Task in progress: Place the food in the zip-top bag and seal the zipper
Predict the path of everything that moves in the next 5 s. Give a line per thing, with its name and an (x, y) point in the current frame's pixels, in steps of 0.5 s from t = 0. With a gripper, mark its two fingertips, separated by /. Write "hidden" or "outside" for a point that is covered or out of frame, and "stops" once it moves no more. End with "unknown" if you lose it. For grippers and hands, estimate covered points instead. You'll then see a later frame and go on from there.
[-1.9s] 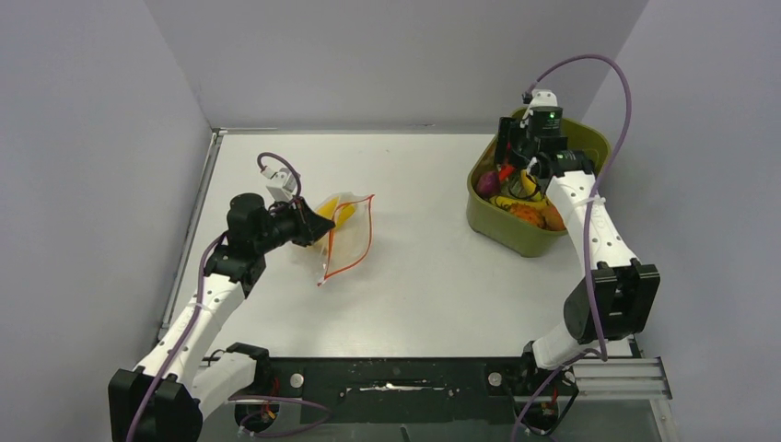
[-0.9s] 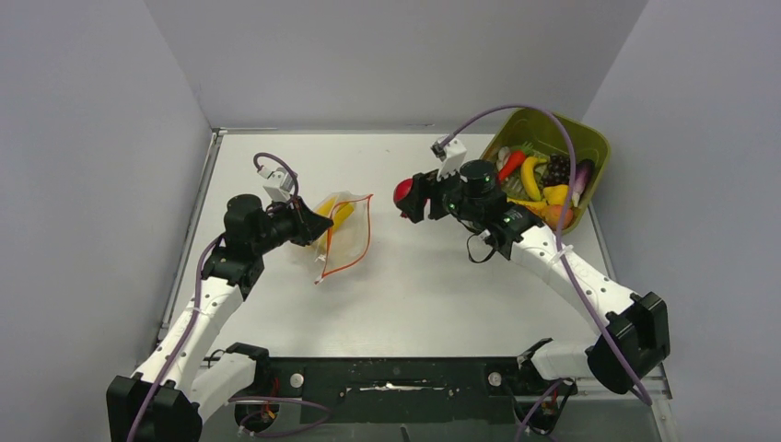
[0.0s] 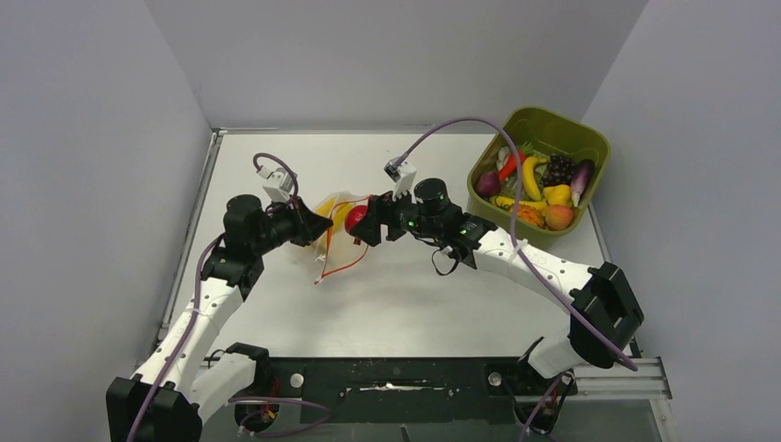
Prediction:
red apple: (358, 220) (350, 223) (336, 233) (331, 236) stops
robot's right gripper: (353, 230)/(372, 220) (346, 232)/(366, 221) (343, 234)/(367, 220) (348, 232)/(372, 218) (378, 203)/(403, 190) (441, 163)/(469, 155) (510, 157)/(536, 157) (522, 158)/(542, 161) (532, 153)/(551, 156) (528, 155)/(546, 157) (522, 152)/(540, 154)

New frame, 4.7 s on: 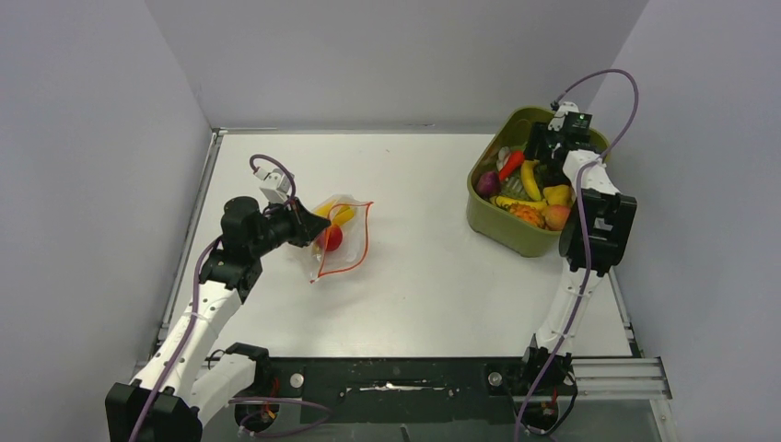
yellow banana: (530, 178) (530, 178) (528, 173) (528, 177) (527, 177) (529, 177) (529, 172) (528, 171) (541, 163) (537, 169) (498, 174)
robot's right gripper: (528, 153)/(545, 155) (517, 156)/(536, 159) (514, 153)/(533, 155) (524, 151)/(538, 159) (522, 157)/(534, 164) (523, 162)/(534, 168) (520, 168)/(529, 173) (521, 168)/(530, 172) (532, 150)/(542, 154) (528, 154)/(538, 157) (481, 155)/(491, 156)

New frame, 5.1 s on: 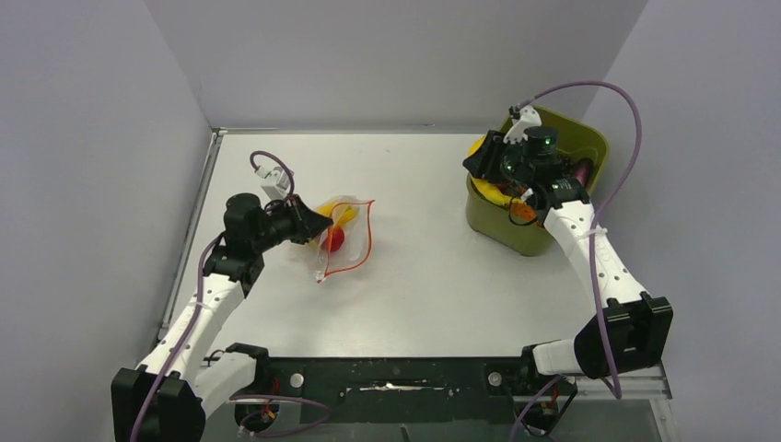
clear zip-top bag with orange zipper: (339, 234) (341, 232) (342, 230) (341, 230) (340, 233) (341, 235) (341, 235) (340, 234) (347, 230) (356, 224) (349, 226)
red apple: (332, 238) (334, 237) (334, 236) (332, 236) (331, 237) (331, 239) (332, 239) (332, 238) (346, 235) (364, 232) (347, 232)
yellow banana: (484, 175) (431, 200) (392, 224) (369, 238) (362, 237) (353, 246) (348, 252) (347, 253) (351, 250) (357, 247) (349, 240)
yellow ridged fruit: (337, 219) (338, 216) (336, 215) (335, 215) (334, 216) (333, 218) (333, 219) (333, 220) (349, 226) (369, 234) (347, 218)
robot's left gripper: (331, 219)/(331, 219) (335, 214)/(335, 214) (339, 212)/(339, 212) (339, 210)/(339, 210) (340, 219)/(340, 219) (341, 217)/(341, 217) (341, 217)/(341, 217) (340, 213)/(340, 213) (335, 208)/(335, 208) (330, 208)/(330, 208) (329, 203)/(329, 203)
robot's right gripper: (468, 163)/(478, 164) (410, 198)/(418, 196) (371, 230)/(378, 228) (354, 244)/(362, 243) (348, 239)/(358, 238) (345, 230)/(357, 230) (369, 235)/(382, 230) (371, 239)/(379, 238) (370, 230)/(370, 230) (363, 203)/(363, 203) (376, 197)/(376, 197)

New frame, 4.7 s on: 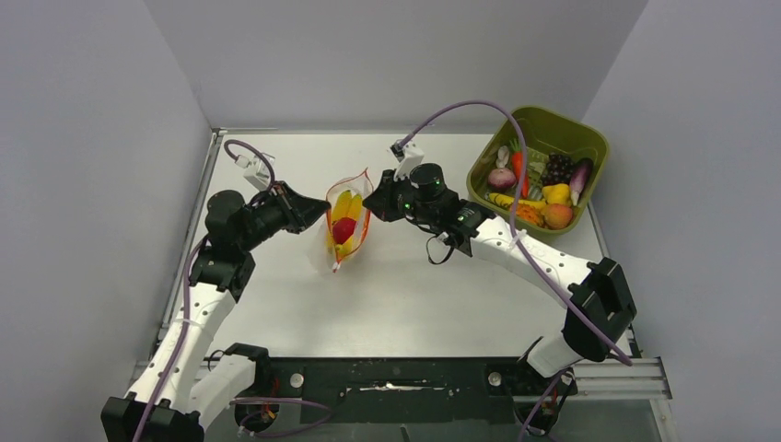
clear zip-top bag with orange zipper: (347, 225) (352, 228) (354, 207) (338, 224) (333, 234) (334, 236) stops
red apple: (344, 228) (350, 235) (363, 215) (337, 236) (327, 246) stops
yellow banana: (349, 232) (349, 246) (357, 229) (338, 246) (331, 255) stops
yellow ridged fruit: (348, 209) (346, 226) (361, 198) (331, 221) (318, 231) stops
robot's left gripper: (329, 202)/(329, 202) (331, 201)/(331, 201) (325, 194)/(325, 194) (324, 206)/(324, 206) (329, 210)/(329, 210) (330, 214)/(330, 214) (336, 222)/(336, 222) (337, 226)/(337, 226) (334, 223)/(334, 223) stops
robot's right gripper: (367, 201)/(367, 201) (383, 195)/(383, 195) (365, 191)/(365, 191) (364, 207)/(365, 207) (379, 199)/(400, 194) (413, 176)/(448, 171) (471, 161)/(503, 162) (521, 153)/(541, 155) (524, 159)/(538, 158) (508, 157)/(523, 152) (502, 159)/(519, 147)

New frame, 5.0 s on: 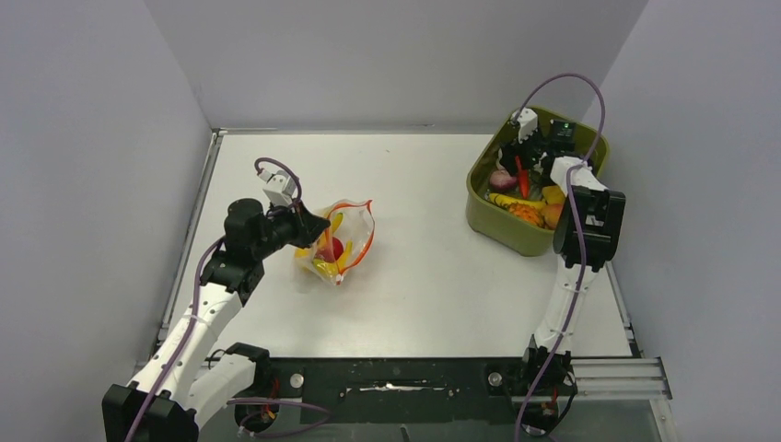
off-white mushroom: (503, 159) (505, 158) (506, 156) (506, 157) (505, 158) hidden hidden (513, 145) (506, 144) (480, 152) (438, 168)
robot's right gripper: (503, 160)/(519, 147) (504, 160)/(518, 144) (508, 154)/(511, 152) (511, 152)/(511, 152) (500, 149)/(515, 138) (505, 150)/(510, 146) (512, 149)/(512, 149) (517, 140)/(518, 140) (514, 141)/(515, 141) (489, 142)/(489, 142) (436, 162)/(436, 162)

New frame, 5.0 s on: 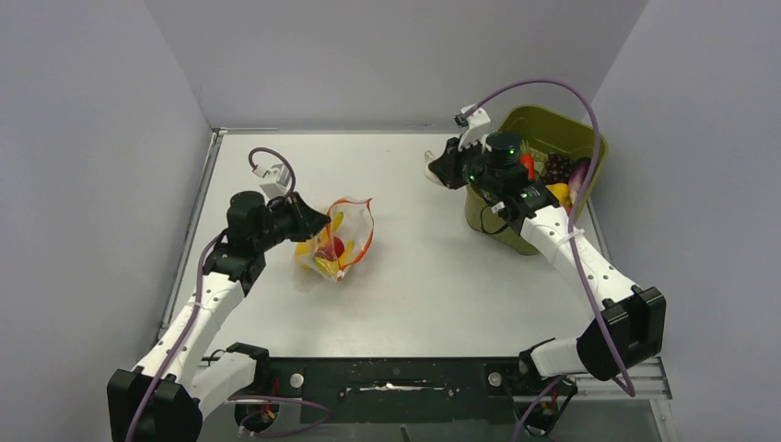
off-white mushroom: (436, 168) (399, 204) (365, 224) (355, 225) (350, 227) (348, 230) (340, 240) stops
robot's right gripper: (433, 164)/(433, 164) (393, 198)/(393, 198) (360, 221)/(360, 221) (350, 218)/(350, 218) (347, 217)/(347, 217) (345, 217)/(348, 217) (349, 217)/(359, 214) (391, 186)/(407, 178) (478, 144)/(507, 138) (521, 157)/(538, 154) (528, 156)/(546, 154)

